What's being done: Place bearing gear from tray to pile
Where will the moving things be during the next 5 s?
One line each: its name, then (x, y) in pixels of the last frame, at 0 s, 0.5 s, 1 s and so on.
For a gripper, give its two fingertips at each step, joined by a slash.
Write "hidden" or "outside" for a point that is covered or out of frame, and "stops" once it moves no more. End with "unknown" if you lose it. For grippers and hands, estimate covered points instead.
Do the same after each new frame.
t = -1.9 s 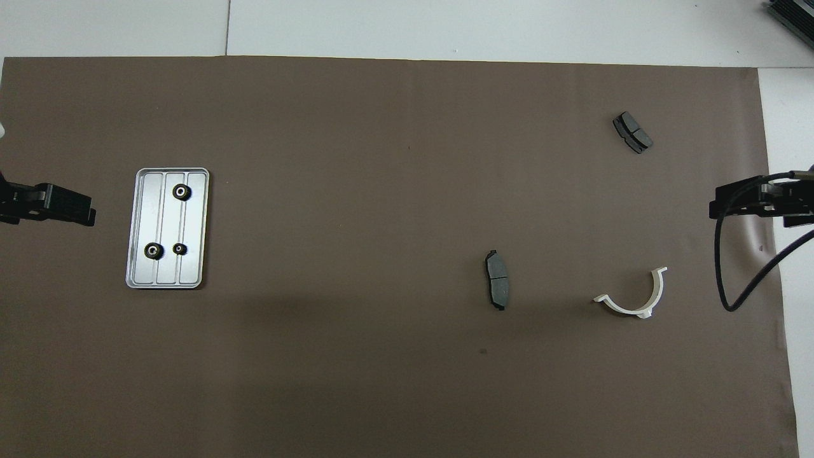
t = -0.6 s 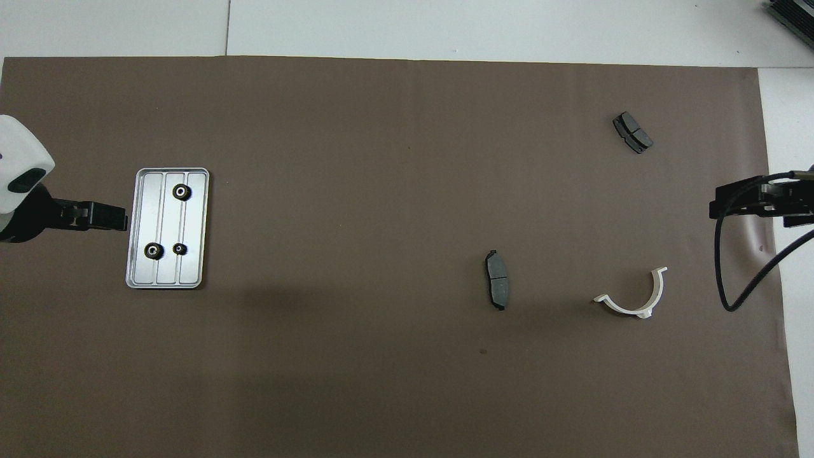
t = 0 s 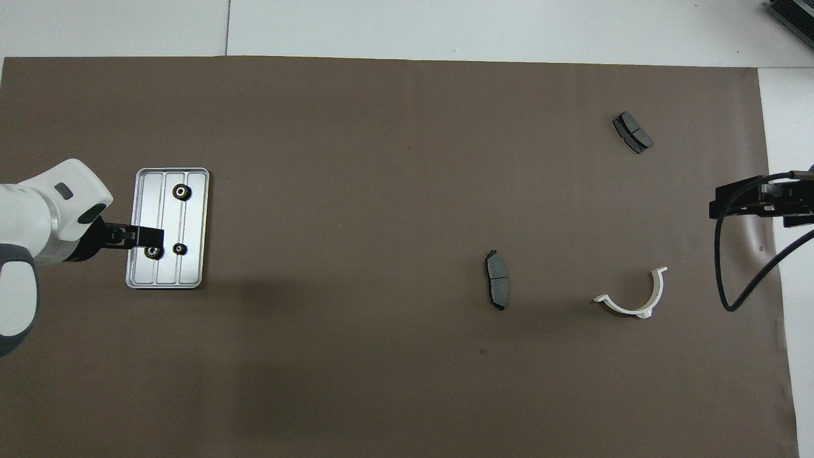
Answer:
small black bearing gear: (181, 249) (181, 249) (181, 249) (181, 249) (185, 220) (271, 211) (390, 200) (422, 189) (424, 184) (410, 182) (399, 181)
robot's left gripper: (177, 242)/(126, 241) (188, 246)/(146, 245) (195, 246)/(165, 245) (189, 243)/(172, 243) (183, 218)/(170, 217) (280, 208)/(268, 207) (369, 200)/(358, 200) (404, 184)/(393, 184) (404, 178)/(391, 178) (395, 151)/(349, 157) (313, 160)/(265, 164)
robot's right gripper: (787, 218)/(717, 210) (787, 218)/(717, 210) (787, 218)/(717, 210) (787, 218)/(717, 210) (787, 218)/(717, 210) (787, 218)/(717, 210) (787, 218)/(717, 210) (787, 218)/(717, 210) (788, 218)/(717, 210) (765, 206)/(697, 200) (609, 166)/(553, 163)

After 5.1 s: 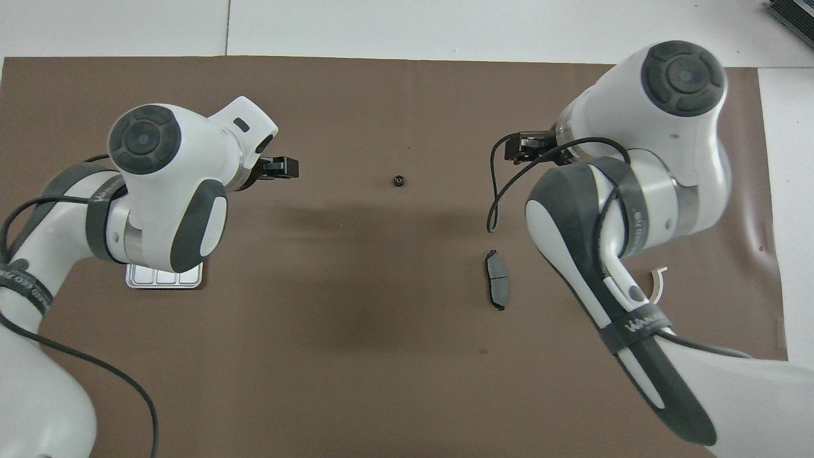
black bearing gear with silver centre: hidden (182, 192) (182, 192) (182, 192) (182, 192) (182, 192) (182, 187) (228, 149) (312, 125) (360, 132) (387, 145)
robot's left gripper: (286, 170)/(237, 171) (205, 176)/(155, 175) (196, 176)/(150, 172) (189, 186)/(145, 183) (191, 184)/(154, 182) (191, 186)/(161, 185) (184, 177)/(167, 176) (231, 136)/(214, 135) (314, 119)/(297, 120) (355, 132)/(339, 133) (386, 144)/(361, 145)
robot's right gripper: (574, 161)/(521, 158) (438, 160)/(392, 158) (423, 166)/(380, 168) (413, 179)/(388, 181) (409, 183)/(388, 185) (405, 183)/(394, 185) (484, 147)/(473, 148) (567, 140)/(556, 142) (575, 145)/(554, 148) (575, 138)/(530, 143) (557, 154)/(511, 157)

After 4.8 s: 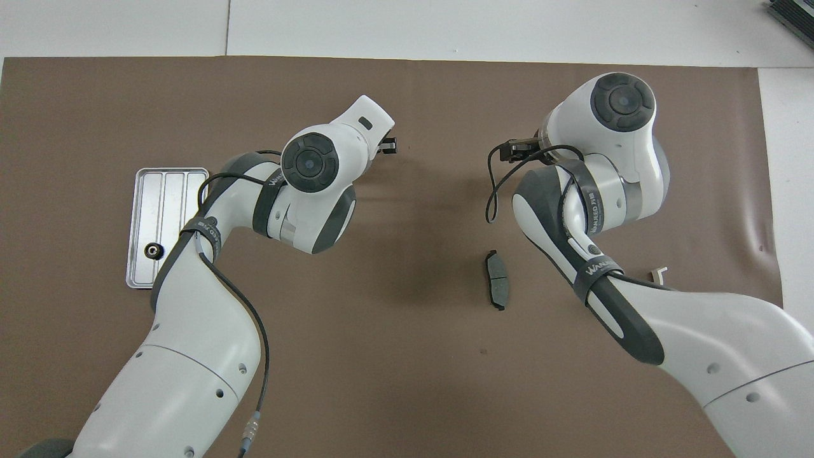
black bearing gear with silver centre: (387, 145) hidden (373, 155) hidden hidden hidden hidden hidden (575, 159) (601, 181) (616, 195)
black bearing gear with silver centre: (154, 251) (154, 251) hidden (154, 251) (154, 251) (154, 251) (154, 251) (154, 251) (156, 249) (181, 218) (266, 189)
robot's left gripper: (376, 140)/(360, 141) (381, 136)/(337, 139) (285, 155)/(236, 155) (189, 193)/(139, 190) (176, 224)/(128, 223) (166, 230)/(120, 232) (168, 238)/(132, 241) (168, 242)/(136, 245) (162, 244)/(145, 246) (174, 217)/(157, 218) (268, 193)/(250, 193)
robot's right gripper: (560, 154)/(514, 156) (541, 152)/(495, 155) (444, 158)/(399, 164) (400, 160)/(358, 171) (387, 158)/(360, 167) (389, 153)/(366, 161) (383, 154)/(369, 159) (418, 127)/(402, 131) (550, 142)/(534, 149) (621, 182)/(606, 189) (630, 193)/(612, 201)

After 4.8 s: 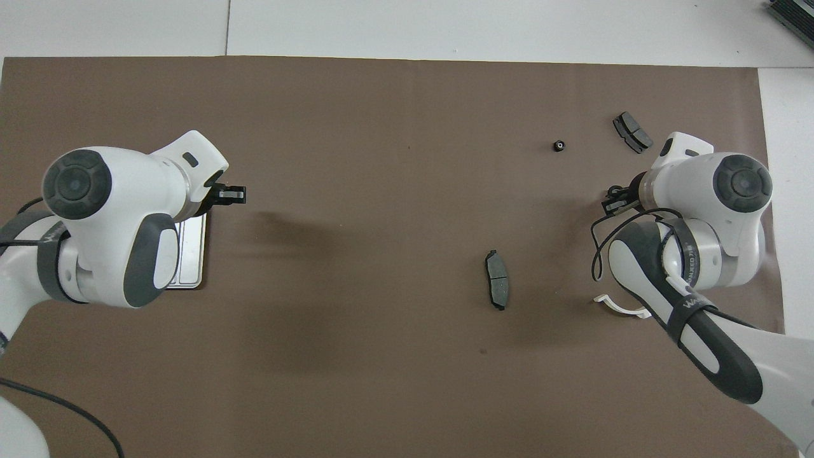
black bearing gear with silver centre: (234, 195) (342, 177) (385, 152) (392, 129) (375, 148) (373, 150) hidden hidden hidden hidden hidden
robot's left gripper: (234, 192)/(216, 191) (340, 183)/(323, 183) (372, 152)/(356, 154) (388, 126)/(355, 131) (323, 124)/(274, 129) (227, 177)/(171, 172) (114, 197)/(48, 194) (52, 187)/outside (55, 204)/outside (52, 201)/outside (70, 200)/outside
robot's right gripper: (627, 191)/(612, 198) (633, 183)/(596, 199) (582, 167)/(535, 177) (580, 167)/(534, 175) (508, 147)/(462, 153) (425, 142)/(383, 153) (400, 139)/(360, 152) (387, 141)/(354, 153) (384, 142)/(361, 150) (382, 141)/(367, 147) (429, 112)/(413, 116)

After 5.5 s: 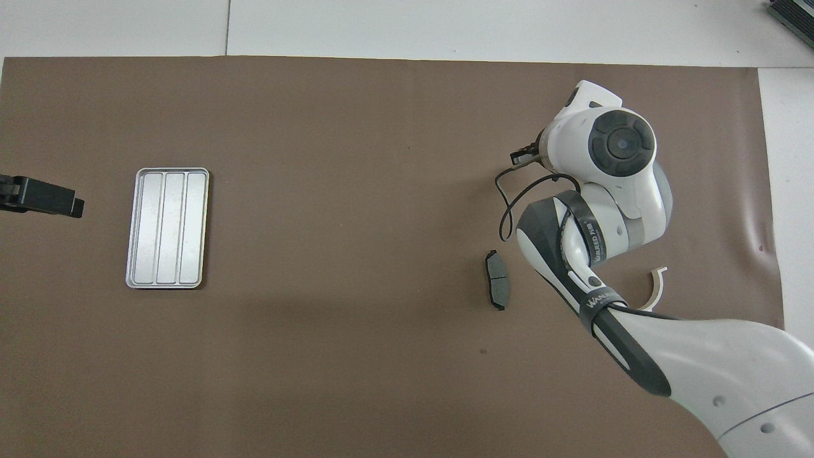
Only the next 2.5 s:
robot's left gripper: (73, 207)/(1, 200) (74, 212)/(2, 205) (72, 211)/outside (64, 212)/outside stops
robot's right gripper: (545, 143)/(529, 148) (582, 204)/(566, 209) (588, 211)/(567, 218) (617, 196)/(571, 204) (695, 190)/(638, 187) (802, 209)/(730, 198)

